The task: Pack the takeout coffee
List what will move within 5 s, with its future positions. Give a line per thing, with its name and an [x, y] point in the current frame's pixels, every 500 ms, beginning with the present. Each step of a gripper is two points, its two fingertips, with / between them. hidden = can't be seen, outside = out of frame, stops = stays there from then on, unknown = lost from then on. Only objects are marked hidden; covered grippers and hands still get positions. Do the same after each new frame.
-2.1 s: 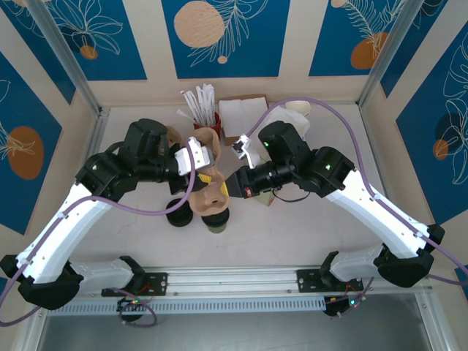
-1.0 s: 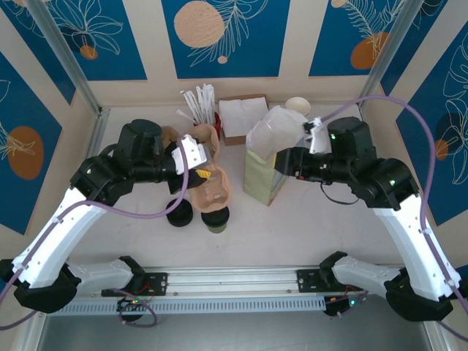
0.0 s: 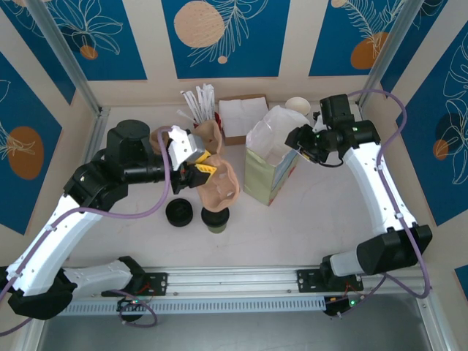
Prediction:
brown pulp cup carrier: [214, 166] [229, 151] [250, 153] [271, 154] [276, 158] [279, 163] [276, 163] [272, 161] [267, 160] stops
light green paper bag: [274, 155] [273, 152] [269, 155] [266, 159] [264, 162] [264, 164] [264, 165] [264, 166] [263, 167] stops
robot's left gripper: [212, 159]/[216, 169] [226, 144]/[229, 154] [254, 148]/[256, 158] [269, 147]/[271, 155] [276, 152]/[277, 160] [277, 156]/[278, 163] [277, 157]/[277, 165] [268, 153]/[269, 160] [261, 153]/[263, 159] [262, 151]/[264, 156] [260, 156]/[262, 161]
robot's right gripper: [289, 144]/[301, 152] [293, 145]/[295, 146] [288, 146]/[288, 147] [283, 148]/[284, 149] [280, 150]/[281, 150] [282, 156]/[283, 156] [284, 158]/[284, 158] [283, 158]/[283, 158] [282, 158]/[283, 158] [282, 162]/[282, 162] [281, 163]/[282, 163]

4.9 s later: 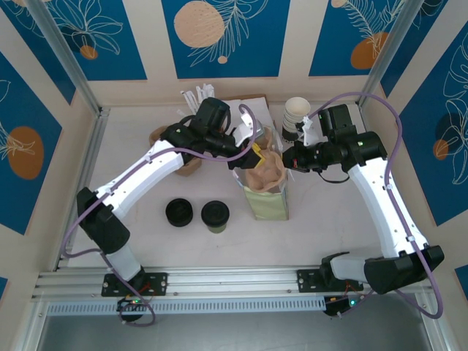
robot's right gripper: [281, 163]/[282, 163] [281, 164]/[282, 165] [284, 161]/[288, 162] [285, 159]/[286, 159] [282, 161]/[282, 161] [287, 154]/[297, 157] [291, 162]/[300, 165] [285, 177]/[294, 181] [275, 183]/[284, 186] [283, 176]/[291, 178] [287, 147]/[296, 152]

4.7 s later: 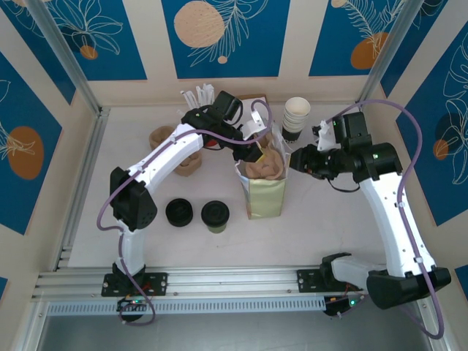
brown pulp cup carrier: [265, 157] [265, 159] [265, 161] [265, 164] [265, 169] [266, 172] [269, 173] [273, 174] [275, 176] [277, 179] [281, 181]
light green paper bag: [263, 169] [263, 170] [263, 170] [263, 171] [265, 173] [267, 175] [269, 176] [272, 177] [274, 178] [276, 180] [280, 181]
robot's left gripper: [261, 153]/[263, 157] [262, 155]/[264, 159] [259, 156]/[262, 160] [260, 159]/[263, 163] [261, 163]/[264, 167] [261, 167]/[263, 171] [268, 169]/[270, 173] [270, 172]/[272, 176] [269, 174]/[271, 178] [271, 179]/[273, 183] [277, 183]/[279, 187]
robot's right gripper: [290, 163]/[298, 167] [284, 144]/[293, 149] [278, 145]/[289, 151] [275, 149]/[281, 151] [279, 153]/[280, 154] [277, 157]/[278, 158] [283, 157]/[284, 157] [289, 158]/[290, 158] [292, 158]/[292, 159] [295, 159]/[296, 160] [299, 161]/[300, 161]

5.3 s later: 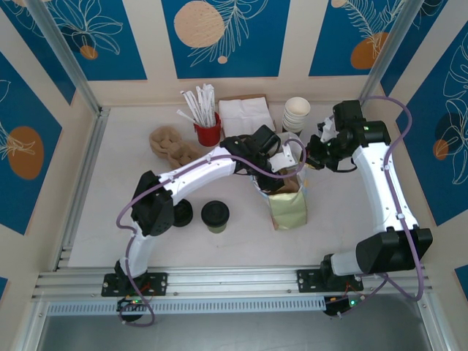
brown pulp cup carrier: [284, 182] [287, 183] [284, 179] [280, 170] [272, 161] [257, 161] [257, 162] [260, 167] [261, 178] [261, 181] [262, 183]
light green paper bag: [283, 181] [286, 181] [284, 179] [280, 168] [274, 155] [266, 152] [264, 155] [262, 165] [261, 176] stops
robot's left gripper: [280, 183]/[282, 187] [284, 182]/[286, 187] [285, 169]/[291, 184] [287, 146]/[297, 161] [259, 96]/[277, 111] [242, 103]/[262, 116] [263, 116]/[274, 124] [268, 153]/[279, 155] [263, 169]/[271, 170] [261, 179]/[269, 180] [258, 186]/[266, 187]
robot's right gripper: [301, 161]/[301, 162] [304, 163]/[305, 163] [304, 161]/[305, 162] [302, 156]/[303, 157] [297, 145]/[297, 145] [288, 146]/[289, 146] [285, 147]/[285, 147] [285, 151]/[285, 152] [285, 161]/[285, 162] [286, 165]/[287, 165] [287, 165]/[287, 166]

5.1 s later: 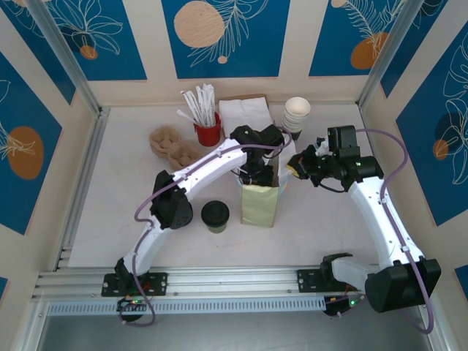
brown pulp cup carrier: [263, 183] [263, 184] [264, 186] hidden hidden hidden hidden hidden hidden [262, 175] [266, 154]
light green paper bag: [263, 179] [263, 180] [263, 182] [264, 183] [264, 182] [265, 181] [265, 181] [264, 180] [265, 179] [266, 173] [264, 148]
robot's left gripper: [257, 186]/[265, 188] [254, 191]/[263, 193] [254, 197]/[264, 199] [258, 197]/[269, 200] [261, 196]/[272, 198] [266, 190]/[277, 192] [266, 195]/[277, 197] [265, 196]/[277, 199] [265, 189]/[280, 191] [273, 156]/[289, 158] [244, 93]/[258, 92]
robot's right gripper: [288, 165]/[288, 166] [290, 168]/[290, 168] [291, 170]/[292, 171] [291, 172]/[292, 172] [290, 171]/[291, 172] [291, 169]/[291, 169] [291, 166]/[291, 167] [290, 166]/[291, 167] [292, 164]/[292, 165] [293, 158]/[293, 158] [289, 142]/[289, 142]

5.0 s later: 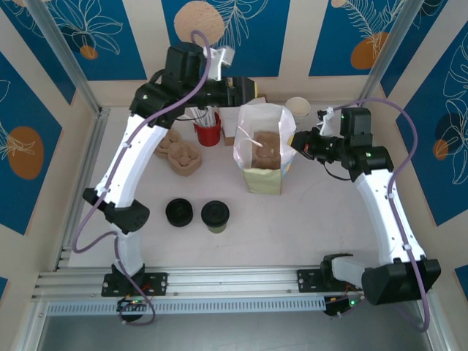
brown pulp cup carrier: [266, 154] [251, 157] [256, 165] [266, 187] stops
light green paper bag: [264, 148] [258, 151] [262, 156] [268, 178] [270, 182] stops
robot's left gripper: [243, 93]/[257, 91] [225, 95]/[242, 94] [224, 100]/[241, 100] [209, 146]/[227, 147] [205, 171]/[226, 177] [200, 182]/[223, 190] [203, 202]/[226, 214] [206, 205]/[227, 215] [209, 206]/[229, 215] [204, 209]/[225, 218] [202, 210]/[223, 218]
robot's right gripper: [289, 142]/[289, 142] [280, 143]/[281, 143] [285, 150]/[286, 150] [292, 174]/[293, 175] [300, 163]/[307, 174] [305, 146]/[315, 156] [304, 146]/[315, 154] [304, 146]/[315, 154] [307, 145]/[317, 153] [309, 144]/[319, 152] [310, 145]/[320, 154]

